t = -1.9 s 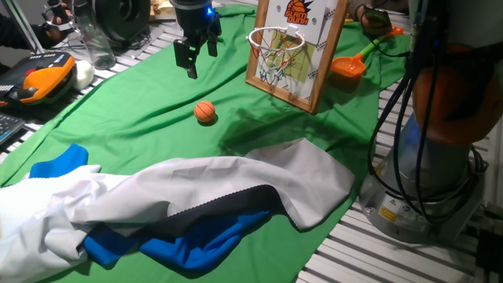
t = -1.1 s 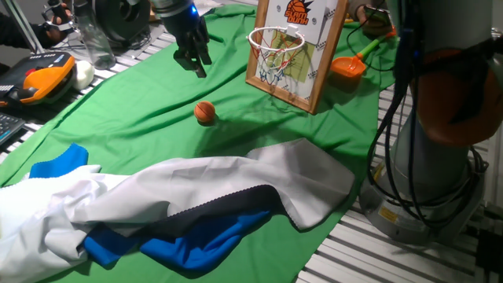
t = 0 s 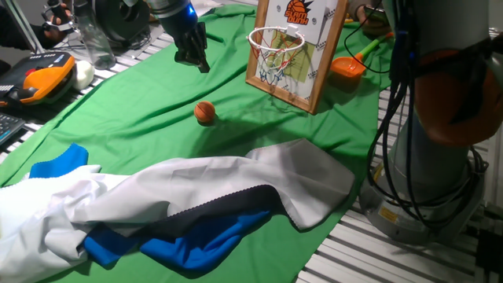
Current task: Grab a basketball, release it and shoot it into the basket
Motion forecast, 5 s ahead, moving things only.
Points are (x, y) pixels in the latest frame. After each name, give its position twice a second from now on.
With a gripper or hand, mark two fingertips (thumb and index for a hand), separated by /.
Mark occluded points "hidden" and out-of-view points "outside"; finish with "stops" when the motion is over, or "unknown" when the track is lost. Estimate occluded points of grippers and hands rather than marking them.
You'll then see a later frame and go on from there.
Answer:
black robot gripper: (205, 72)/(205, 61) (205, 72)/(205, 60) (205, 72)/(205, 60) (203, 74)/(207, 66) (196, 82)/(206, 70) (190, 96)/(207, 76) (190, 109)/(209, 85) (192, 115)/(212, 92) (195, 119)/(213, 97) (198, 119)/(212, 101) (198, 111)/(209, 95)
human hand on the left: (68, 13)/(61, 27) (64, 9)/(57, 21) (46, 8)/(40, 19) (39, 8)/(34, 19) (38, 7)/(34, 18) (46, 9)/(39, 19) (52, 14)/(43, 23) (54, 17)/(45, 26) (55, 19)/(46, 28) (55, 19)/(46, 28) (51, 13)/(43, 22)

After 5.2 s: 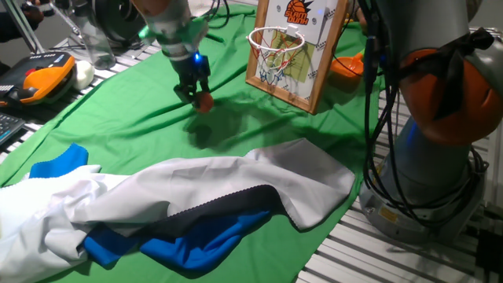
small orange basketball: (203, 102) (213, 86) (213, 70) (212, 57) (220, 47) (239, 22) (252, 14) (257, 19) (261, 43) (265, 71) (265, 112)
black robot gripper: (197, 108)/(207, 92) (207, 92)/(218, 77) (206, 76)/(218, 61) (205, 63)/(218, 47) (213, 52)/(226, 37) (232, 27)/(245, 13) (246, 20)/(258, 5) (251, 25)/(262, 10) (251, 29)/(263, 11) (250, 32)/(263, 9) (246, 34)/(260, 10)
human hand on the left: (49, 9)/(42, 19) (37, 2)/(32, 9) (40, 2)/(34, 10) (44, 3)/(37, 12) (48, 2)/(40, 9) (55, 2)/(49, 9) (64, 0)/(56, 7) (65, 4)/(57, 10) stops

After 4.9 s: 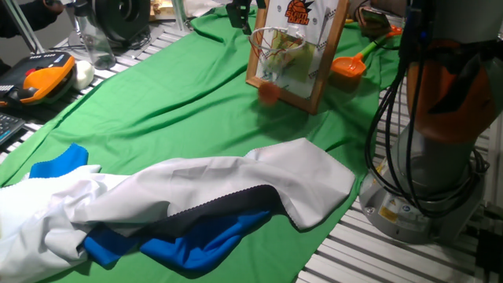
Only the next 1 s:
small orange basketball: (269, 94) (250, 187) (250, 180)
black robot gripper: (249, 34)/(263, 8) (236, 33)/(247, 16) (234, 47)/(240, 39)
human hand on the left: (64, 6)/(57, 11) (56, 9)/(49, 16) (61, 11)/(51, 20)

